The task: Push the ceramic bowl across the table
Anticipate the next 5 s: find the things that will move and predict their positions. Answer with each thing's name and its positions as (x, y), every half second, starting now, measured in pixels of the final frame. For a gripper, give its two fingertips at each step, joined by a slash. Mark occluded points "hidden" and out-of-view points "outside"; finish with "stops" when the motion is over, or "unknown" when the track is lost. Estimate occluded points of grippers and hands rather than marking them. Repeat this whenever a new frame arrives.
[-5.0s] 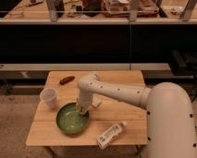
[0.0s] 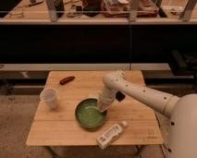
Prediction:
green ceramic bowl: (91, 114) (92, 114) (94, 114) (95, 114) (96, 114) (97, 114) (98, 114) (100, 114) (101, 114) (102, 114) (103, 114)
robot's right gripper: (102, 111)/(96, 106) (106, 112)/(100, 107) (107, 112)/(101, 107) (109, 112)/(103, 107) (109, 113)/(103, 107) (109, 112)/(103, 107) (109, 113)/(104, 107) (113, 113)/(107, 107) (115, 114)/(110, 108) stops

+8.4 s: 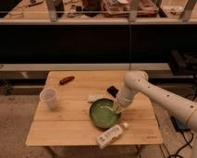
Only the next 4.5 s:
green ceramic bowl: (106, 113) (106, 113) (106, 113) (106, 113) (106, 113) (110, 113) (115, 112) (119, 111) (121, 111) (123, 111)
robot's right gripper: (118, 113)/(112, 106) (118, 112)/(112, 106) (117, 112)/(111, 106) (112, 110)/(111, 109) (114, 111)/(113, 110) (118, 111)/(118, 110) (124, 109)/(123, 108) (125, 109)/(124, 108) (128, 110)/(127, 109) (132, 112)/(130, 109)

